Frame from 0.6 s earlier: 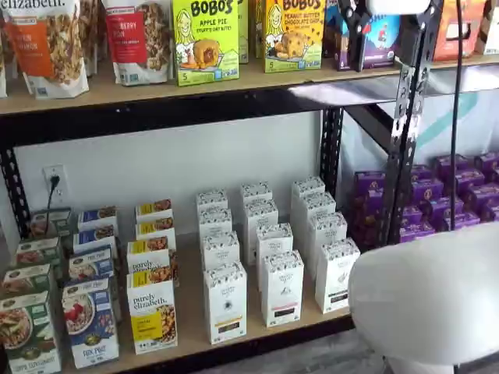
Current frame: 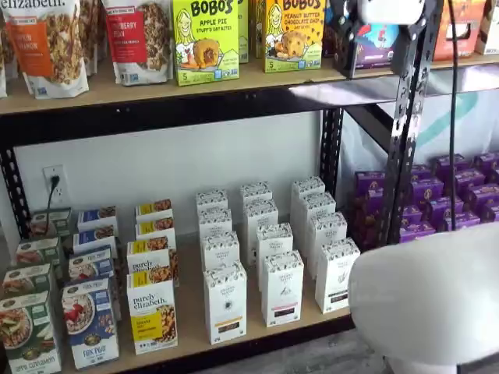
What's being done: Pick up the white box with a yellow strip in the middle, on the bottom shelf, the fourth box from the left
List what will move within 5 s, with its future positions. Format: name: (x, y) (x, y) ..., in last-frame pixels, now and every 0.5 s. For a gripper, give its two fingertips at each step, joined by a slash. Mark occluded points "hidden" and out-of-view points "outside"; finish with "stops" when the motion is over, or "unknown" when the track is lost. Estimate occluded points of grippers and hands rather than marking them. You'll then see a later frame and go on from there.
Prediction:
gripper: (348, 71)/(396, 71) (322, 112)/(368, 110) (304, 147)/(348, 142) (285, 176)/(326, 169) (267, 196)/(307, 190) (249, 215)/(288, 210) (238, 239)/(276, 232) (238, 259)/(274, 252) (240, 272)/(275, 266) (236, 282)/(269, 276) (229, 280)/(261, 274)

